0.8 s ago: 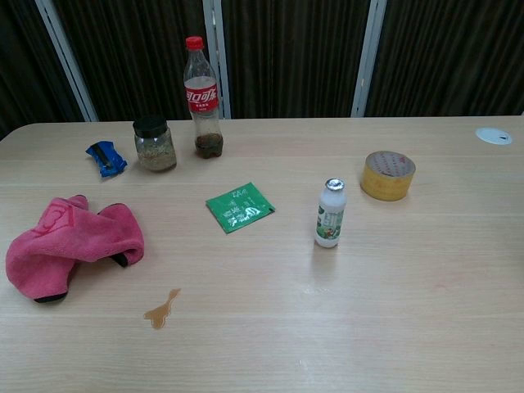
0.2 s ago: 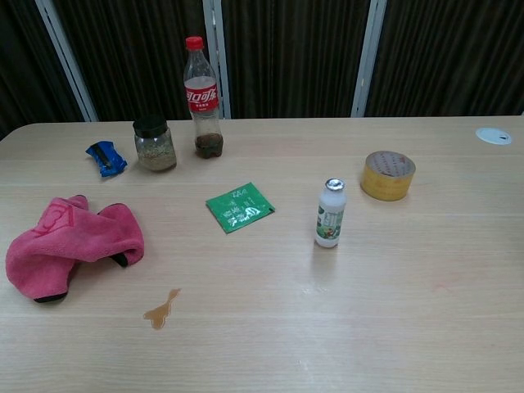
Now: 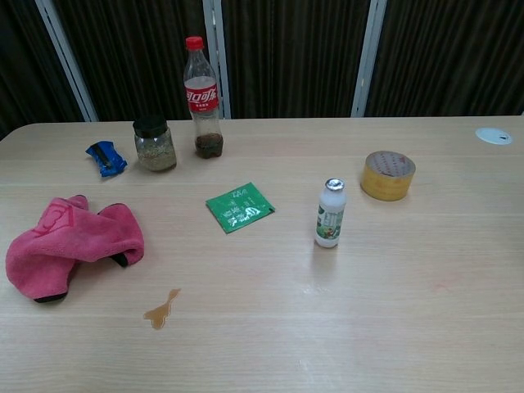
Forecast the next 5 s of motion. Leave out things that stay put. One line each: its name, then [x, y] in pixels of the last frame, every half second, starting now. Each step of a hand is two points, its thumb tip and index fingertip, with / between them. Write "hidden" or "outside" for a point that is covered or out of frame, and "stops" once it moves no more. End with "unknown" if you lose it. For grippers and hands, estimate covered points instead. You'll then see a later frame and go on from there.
pink cloth with black trim: [70, 244] [70, 244] [70, 244] [73, 245] [76, 246] [75, 246] [76, 246] [80, 243] [111, 245] [160, 272] [168, 296]
left robot hand: outside outside outside [28, 253]/[65, 175] [38, 261]/[78, 181] [40, 265]/[78, 184] [50, 262]/[75, 202] [66, 244]/[76, 215] [101, 239]/[110, 207] [149, 274]/[160, 236] [152, 305]/[165, 269]

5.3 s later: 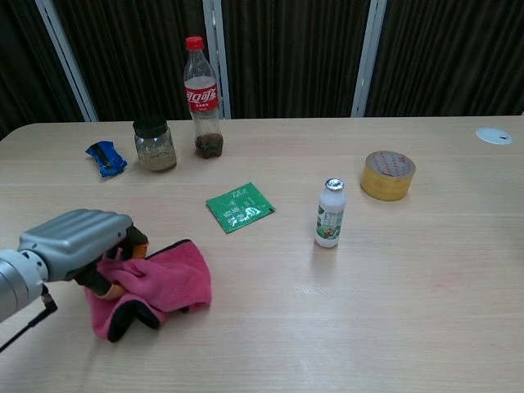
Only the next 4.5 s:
pink cloth with black trim: [150, 287] [92, 244] [139, 272] [181, 295] [142, 244] [92, 197] [76, 195] [63, 214] [58, 246] [57, 250]
left robot hand: [124, 291]/[138, 260] [75, 238]/[82, 210] [138, 273]/[148, 238] [178, 301]/[191, 264] [127, 234]/[135, 206] [70, 180]/[76, 154] [48, 176]/[61, 146] [22, 165]/[41, 117] outside outside

